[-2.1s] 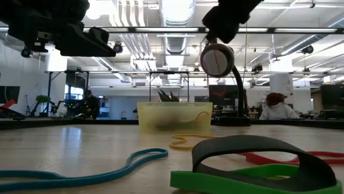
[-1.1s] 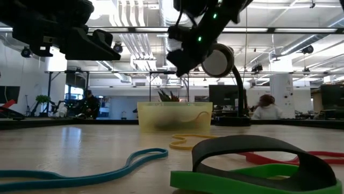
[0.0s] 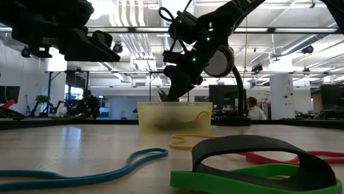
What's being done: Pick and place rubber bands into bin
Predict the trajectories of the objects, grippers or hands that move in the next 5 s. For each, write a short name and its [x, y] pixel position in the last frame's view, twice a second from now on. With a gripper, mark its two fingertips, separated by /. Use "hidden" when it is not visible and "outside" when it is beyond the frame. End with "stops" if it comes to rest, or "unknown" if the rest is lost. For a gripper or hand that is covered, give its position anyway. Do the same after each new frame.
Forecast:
thin red rubber band: [174, 114] [175, 121] stops
yellow rubber band: [193, 142] [193, 142] [193, 142] [193, 142] [193, 142] [192, 141] [190, 141] [187, 141] [174, 140] [164, 140] [164, 141]
robot's left gripper: [118, 60]/[113, 60] [115, 68]/[109, 68] [120, 87]/[109, 89] [147, 119]/[136, 122] [167, 106]/[156, 110] [179, 111]/[169, 115] [184, 133]/[174, 137] [169, 136]/[160, 137] [150, 140]/[140, 141] [138, 142]/[138, 142] [150, 110]/[150, 110]
robot's right gripper: [168, 100]/[171, 100] [179, 81]/[181, 81] [212, 69]/[211, 70] [233, 61]/[233, 62] [254, 65]/[253, 67] [253, 62]/[252, 64] [253, 61]/[252, 63] [252, 60]/[251, 61] stops

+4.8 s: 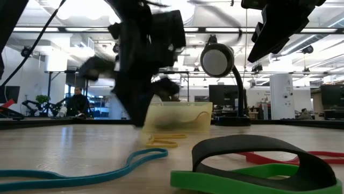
yellow rubber band: [164, 141] [164, 141] [164, 141] [164, 141] [164, 139] [166, 133] [167, 107] [167, 77] [167, 84] [167, 100] [167, 102]
robot's left gripper: [137, 127]/[137, 127] [155, 118]/[147, 118] [158, 124]/[144, 123] [159, 140]/[145, 141] [153, 144]/[149, 144] [151, 131]/[151, 131] [153, 98]/[153, 98] [159, 59]/[159, 59] [166, 71]/[166, 71] [160, 86]/[160, 86] [161, 86]/[161, 86]

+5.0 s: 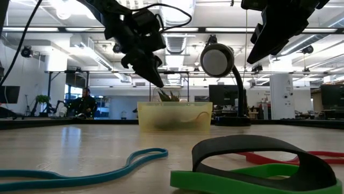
yellow rubber band: [167, 102] [173, 122] stops
wide black rubber band: [263, 163] [263, 163] [263, 163] [263, 163] [263, 163] [263, 163] [263, 163] [261, 164] [255, 154] [235, 101] [180, 56]
green rubber band: [256, 182] [256, 182] [256, 182] [256, 182] [256, 182] [256, 182] [256, 182] [255, 181] [255, 180] [264, 179] [270, 179]
robot's left gripper: [161, 86]/[161, 86] [156, 90]/[154, 90] [126, 75]/[120, 73] [69, 59]/[58, 58] [41, 76]/[27, 78] [41, 77]/[27, 78] [41, 78]/[27, 79] [41, 78]/[28, 79] [41, 78]/[28, 79] [41, 78]/[27, 79] [48, 77]/[36, 79]
robot's right gripper: [250, 61]/[249, 62] [248, 60]/[247, 62] [247, 58]/[244, 61] [255, 112]/[252, 111] [297, 75]/[284, 78] [325, 94]/[270, 102] [293, 138]/[245, 131] [284, 132]/[243, 128] [284, 180]/[255, 166] [265, 119]/[264, 119] [176, 69]/[176, 69]

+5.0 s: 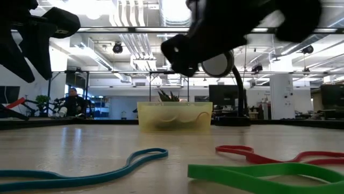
wide black rubber band: [180, 56] [172, 72] [182, 82] [184, 101] [185, 119] stops
robot's left gripper: [48, 77]/[36, 79] [46, 89]/[34, 91] [47, 88]/[34, 91] [47, 88]/[34, 91] [56, 72]/[41, 74] [30, 85]/[0, 89] outside [5, 144]/outside [26, 168]/outside [55, 167]/outside [71, 183]/outside
robot's right gripper: [176, 69]/[176, 69] [166, 80]/[166, 80] [178, 92]/[178, 92] [178, 94]/[179, 93] [180, 79]/[181, 78] [187, 36]/[186, 38] [203, 3]/[201, 5] outside outside outside outside

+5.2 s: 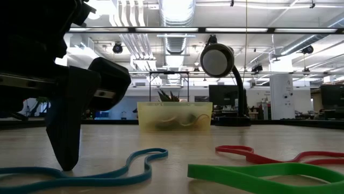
blue rubber band: [86, 173] [107, 172] [131, 155] [137, 152] [140, 150] [144, 149] [144, 149] [143, 148] [142, 146] [136, 128] [149, 102]
robot's left gripper: [69, 186]/outside [52, 192]/[50, 193] [91, 136]/[91, 136] [114, 107]/[114, 107] [98, 125]/[98, 125] [89, 143]/[89, 143] [91, 146]/[79, 152] [78, 162]/[67, 165] [83, 150]/[83, 150] [113, 92]/[113, 92] [137, 66]/[137, 66]

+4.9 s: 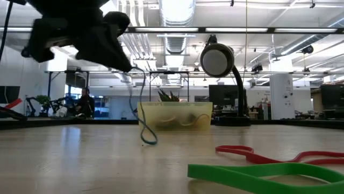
blue rubber band: [142, 107] [167, 91] [173, 79] [171, 87] [169, 95] [168, 104] [170, 115] [171, 123] stops
robot's left gripper: [130, 70]/[130, 70] [159, 57]/[159, 57] [169, 49]/[169, 49] [167, 68]/[167, 68] [163, 78]/[163, 78] [161, 82]/[161, 82] [157, 88]/[156, 89] [142, 95]/[139, 96] [122, 103]/[113, 104] [116, 99]/[104, 100] [107, 108]/[94, 108]
robot's right gripper: outside outside outside outside outside outside outside [233, 24]/[229, 28] [303, 97]/[289, 101] [299, 143]/[282, 143] [263, 134]/[244, 134]

